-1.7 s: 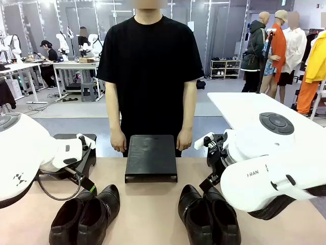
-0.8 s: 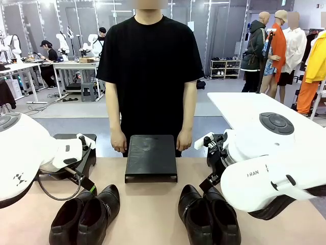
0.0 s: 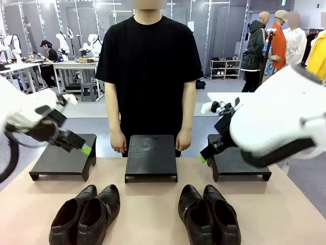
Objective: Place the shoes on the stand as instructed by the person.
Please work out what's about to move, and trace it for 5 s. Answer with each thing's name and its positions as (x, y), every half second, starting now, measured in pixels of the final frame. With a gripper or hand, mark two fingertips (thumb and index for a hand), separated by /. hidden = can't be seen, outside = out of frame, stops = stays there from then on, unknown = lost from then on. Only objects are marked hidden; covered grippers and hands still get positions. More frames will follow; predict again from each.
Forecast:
hand on the left: (125, 150)/(123, 153) (125, 150)/(123, 153) (125, 150)/(123, 153) (123, 147)/(121, 150) (119, 99)/(116, 101) (126, 69)/(125, 73) (139, 120)/(144, 131) (138, 123)/(143, 133) (140, 121)/(143, 131) (144, 118)/(145, 128) (145, 116)/(145, 126)
hand on the right: (176, 149)/(179, 151) (176, 149)/(179, 151) (176, 149)/(179, 152) (177, 150)/(180, 152) (182, 149)/(185, 152) (188, 148)/(191, 151) (186, 146)/(188, 149) (185, 146)/(188, 148) (188, 147)/(191, 150) (194, 149)/(197, 151) (196, 148)/(198, 151)
robot's left gripper: (88, 151)/(72, 149) (29, 122)/(29, 136) outside outside outside outside outside outside outside (9, 126)/outside (62, 191)/(34, 189)
robot's right gripper: (219, 151)/(201, 159) (256, 146)/(251, 141) (322, 153)/outside outside outside stops

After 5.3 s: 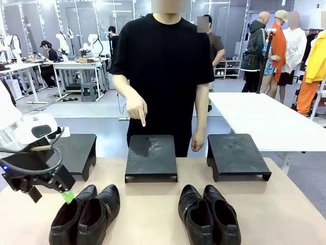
pair of black leather shoes: (85, 217) (85, 217) (85, 217) (85, 217) (85, 217) (85, 217) (84, 215) (83, 214) (81, 212) (85, 181) (107, 157)
hand on the right: (193, 148)/(195, 151) (187, 148)/(190, 151) (187, 148)/(190, 151) (187, 148)/(190, 151) (187, 148)/(190, 151) stops
robot's left gripper: (71, 199)/(42, 198) (85, 202)/(56, 204) (94, 208)/(66, 211) (97, 214)/(70, 216) (87, 223)/(80, 223) (86, 223)/(81, 223) (83, 222)/(81, 222) (83, 223)/(81, 223) (81, 215)/(79, 214) (77, 184)/(75, 184) (106, 153)/(104, 153)

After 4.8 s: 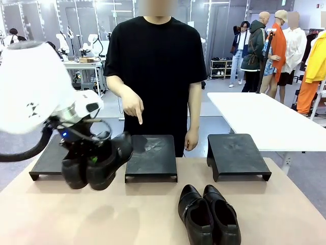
pair of black leather shoes: (96, 161) (123, 151) (140, 143) (147, 141) (149, 146) (150, 148) stops
hand on the left: (140, 113)/(141, 124) (142, 110)/(143, 120) (142, 108)/(144, 119) (142, 108)/(144, 119) (142, 109)/(144, 120) (142, 109)/(144, 120) (141, 111)/(143, 122) (135, 127)/(135, 134) (130, 143)/(128, 146) (134, 144)/(133, 147) (138, 144)/(136, 148)
hand on the right: (185, 148)/(187, 151) (184, 148)/(187, 151) (184, 148)/(186, 151) (184, 148)/(186, 151) (185, 148)/(187, 151) (185, 148)/(188, 151) (186, 148)/(189, 152) (189, 149)/(191, 152) (191, 150)/(194, 153) (194, 148)/(197, 151) (198, 148)/(200, 151)
robot's left gripper: (93, 163)/(91, 163) (123, 147)/(121, 147) (143, 144)/(141, 144) (150, 143)/(148, 143) (148, 148)/(146, 148) (150, 150)/(148, 150) (157, 148)/(145, 147) (160, 143)/(143, 143) (161, 142)/(141, 141) stops

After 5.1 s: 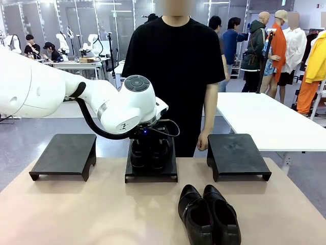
hand on the left: (139, 144)/(137, 148) (135, 146)/(133, 150) (130, 150)/(127, 153) (128, 152)/(125, 155) (127, 154)/(125, 157) (127, 154)/(125, 157) (128, 154)/(125, 157) (128, 154)/(125, 157) (123, 154)/(121, 158) (121, 155)/(118, 158) (124, 155)/(121, 158)
hand on the right: (198, 148)/(201, 151) (192, 148)/(194, 151) (186, 148)/(190, 151) (183, 148)/(185, 151) (182, 149)/(184, 152) (181, 148)/(184, 151) (199, 103)/(205, 103) (214, 79)/(221, 80) (206, 115)/(221, 125) (204, 114)/(219, 125) (207, 109)/(221, 122)
robot's left gripper: (161, 142)/(141, 141) (161, 138)/(141, 138) (138, 121)/(118, 124) (68, 122)/(57, 134) outside outside outside stops

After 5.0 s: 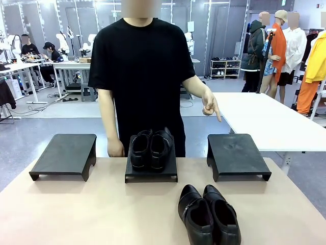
pair of black leather shoes: (209, 217) (209, 217) (209, 217) (209, 217) (209, 217) (209, 217) (209, 217) (209, 217) (209, 217) (209, 216) (216, 203)
hand on the left: (124, 155)/(121, 158) (131, 151)/(128, 154) (133, 149)/(130, 153) stops
robot's right gripper: outside outside (302, 165)/(280, 155) (261, 181)/(233, 180) (241, 193)/(212, 193) (236, 215)/(207, 215) (232, 222)/(205, 222) (226, 226)/(203, 227) (219, 227)/(205, 229) (213, 227)/(211, 228) (220, 212)/(218, 212)

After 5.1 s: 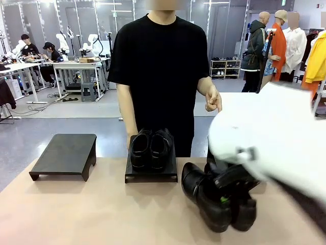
pair of black leather shoes: (220, 197) (232, 176) (238, 171) (243, 158) (255, 128) (245, 135) (241, 137) (237, 142) (236, 147) stops
hand on the right: (210, 103)/(221, 117) (209, 102)/(220, 116) (208, 101)/(219, 116) (207, 101)/(218, 116) (206, 100)/(218, 113) (209, 99)/(221, 110) (210, 99)/(223, 111) (210, 97)/(223, 111) (210, 97)/(222, 111) (205, 105)/(209, 110) (197, 139)/(200, 139)
robot's right gripper: (225, 205)/(223, 205) (246, 175)/(244, 175) (244, 176)/(242, 176) (251, 163)/(249, 163) (261, 131)/(259, 131) (250, 140)/(249, 140) (246, 142)/(244, 142) (241, 147)/(240, 147) (242, 151)/(238, 151) (250, 147)/(231, 146) (250, 145)/(231, 144)

